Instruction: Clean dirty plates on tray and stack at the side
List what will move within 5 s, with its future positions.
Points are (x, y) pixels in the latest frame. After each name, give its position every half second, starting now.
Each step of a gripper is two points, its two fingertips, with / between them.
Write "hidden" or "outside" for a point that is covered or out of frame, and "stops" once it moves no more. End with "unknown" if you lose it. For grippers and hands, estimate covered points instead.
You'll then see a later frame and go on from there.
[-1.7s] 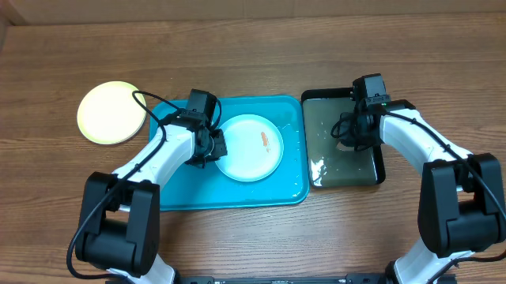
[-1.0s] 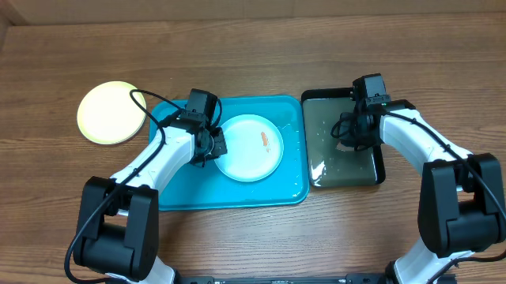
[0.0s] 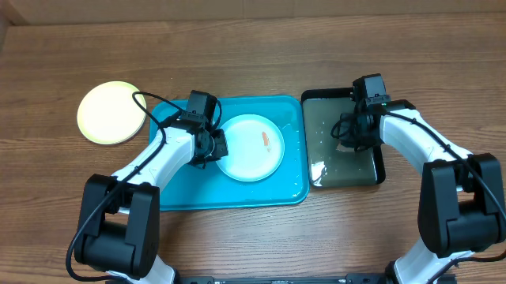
green and pink sponge: (347, 141) (349, 138) (351, 135) (351, 134) (349, 137) (349, 140) (352, 136) (351, 133) (332, 136) (288, 135) (269, 137)
robot's right gripper: (345, 139)/(353, 140) (344, 139)/(355, 141) (351, 140)/(352, 140) (350, 134)/(350, 134) (345, 137)/(346, 137) (348, 139)/(348, 139) (352, 139)/(352, 139) (347, 147)/(347, 147) (331, 105)/(331, 105) (271, 124)/(271, 124) (268, 135)/(268, 135)

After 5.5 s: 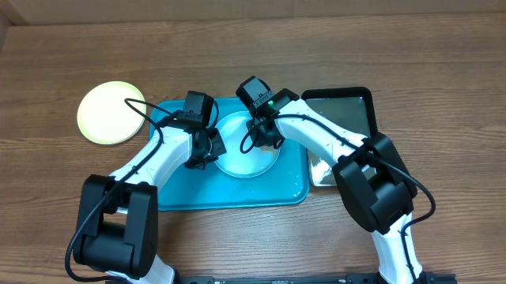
light blue plate: (247, 144) (244, 146) (244, 145) (244, 145) (244, 145) (244, 145) (244, 145) (243, 148) (260, 136) (288, 113) (318, 105)
green and pink sponge: (269, 140) (251, 148) (264, 115) (356, 128) (349, 147) stops
robot's left gripper: (210, 155)/(210, 155) (208, 156)/(208, 156) (208, 156)/(208, 156) (208, 156)/(208, 156) (207, 156)/(208, 155) (205, 157)/(210, 155) (205, 157)/(210, 155) (207, 159)/(208, 159) (204, 125)/(204, 125) (237, 96)/(237, 96) (281, 102)/(281, 102)
robot's right gripper: (269, 139)/(269, 139) (245, 155)/(245, 155) (266, 117)/(266, 117) (351, 125)/(351, 125) (338, 141)/(362, 141) (379, 97)/(410, 105) (429, 99)/(465, 118) stops

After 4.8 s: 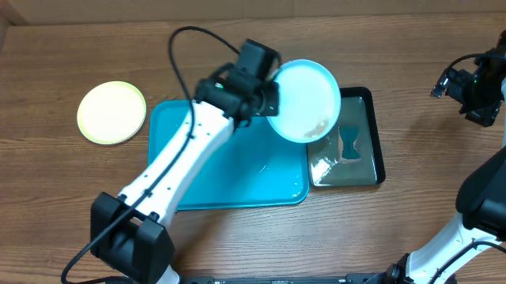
light blue plate: (304, 101) (332, 108) (335, 102) (337, 108) (267, 97) (130, 101) (114, 112) stops
robot's left gripper: (266, 99)/(267, 99) (303, 100)/(303, 100) (334, 94)/(334, 94) (305, 104)/(305, 104) (232, 97)/(232, 97) (92, 119)/(92, 119) (73, 135)/(73, 134) (84, 141)/(108, 115) (150, 151)/(166, 137) (188, 150)/(219, 138) (198, 149)/(230, 139)

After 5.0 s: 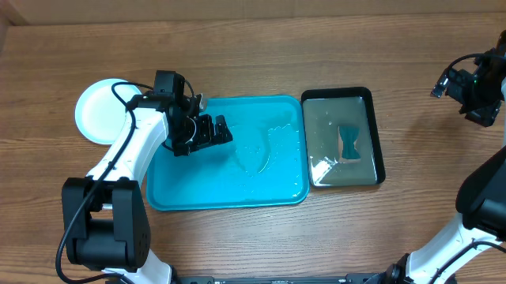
robot's right gripper: (431, 98)/(466, 118) (431, 98)/(466, 118) (431, 98)/(466, 118) (431, 98)/(466, 118) (431, 98)/(466, 118) (431, 98)/(466, 118) (431, 98)/(466, 118) (430, 93)/(466, 112) (387, 63)/(443, 61) (453, 101)/outside (375, 149)/(426, 137)

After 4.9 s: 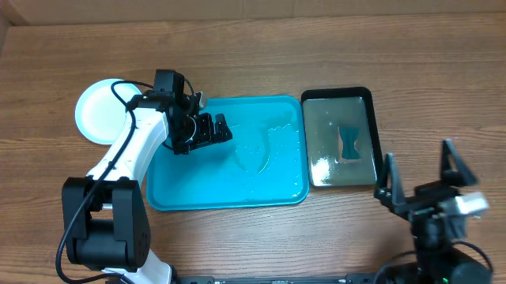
robot's left gripper: (198, 146)/(229, 137) (198, 146)/(229, 137) (198, 146)/(229, 137) (198, 146)/(229, 137) (198, 146)/(229, 137) (198, 146)/(229, 137) (192, 122)/(228, 118) (149, 144)/(198, 146) (133, 187)/(180, 185) (121, 155)/(173, 163) (128, 155)/(172, 157)
robot's right gripper: (381, 145)/(436, 132) (360, 156)/(405, 146) (353, 165)/(395, 156) stops

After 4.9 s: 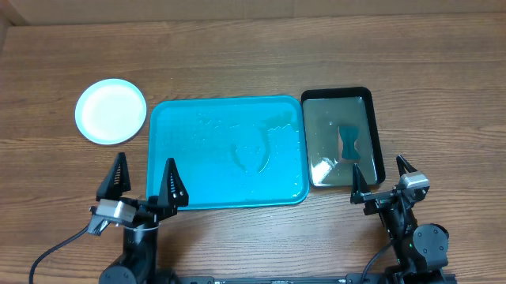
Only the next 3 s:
robot's left gripper: (127, 154)/(171, 158) (144, 165)/(183, 162) (143, 167)/(185, 167) stops

